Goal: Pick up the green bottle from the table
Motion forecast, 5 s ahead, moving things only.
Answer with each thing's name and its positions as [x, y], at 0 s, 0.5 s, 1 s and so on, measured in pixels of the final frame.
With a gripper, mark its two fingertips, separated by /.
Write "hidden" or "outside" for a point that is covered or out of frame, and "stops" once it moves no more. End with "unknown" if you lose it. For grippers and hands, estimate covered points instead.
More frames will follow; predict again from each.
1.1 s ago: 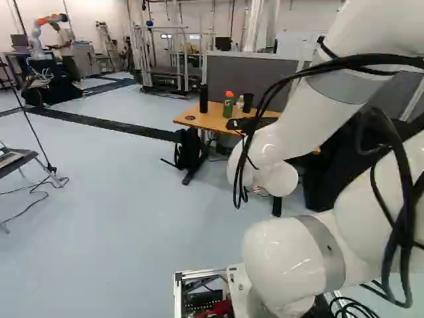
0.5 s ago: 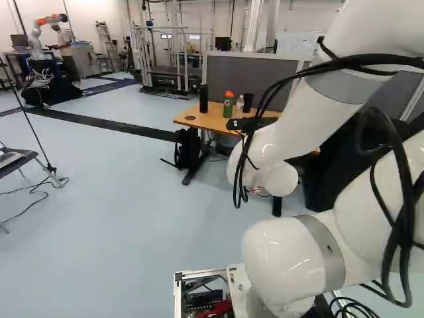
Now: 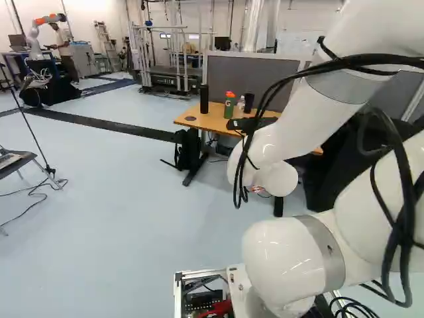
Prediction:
green bottle with orange cap: [229, 105] [235, 109] [231, 113] [227, 117] [225, 122] [225, 127] [239, 132] [239, 132] hidden [239, 132] [239, 132]
robot's right gripper: [217, 142]/[246, 141] [217, 142]/[246, 141] [217, 142]/[246, 141] [217, 142]/[246, 141] [217, 142]/[246, 141] [217, 142]/[246, 141] [216, 142]/[245, 141] [215, 141]/[243, 140] [216, 138]/[242, 138] [221, 132]/[246, 135] [226, 127]/[250, 133]

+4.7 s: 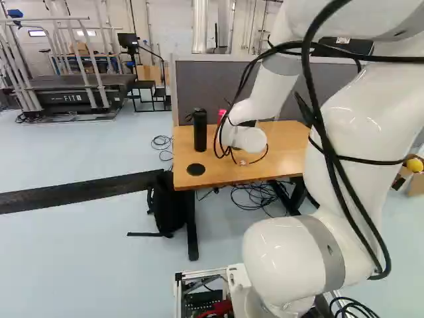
green bottle with orange cap: [239, 132] [239, 132] [239, 132] [241, 132] [242, 131] hidden hidden hidden hidden hidden [238, 146]
robot's right gripper: [223, 130]/[248, 134] [228, 126]/[252, 133] [231, 125]/[252, 133] [236, 127]/[247, 131] [237, 124]/[248, 128] [238, 122]/[250, 126] [242, 119]/[255, 123] [245, 120]/[258, 125] [243, 121]/[256, 126] [238, 126]/[251, 129] [230, 133]/[244, 134]

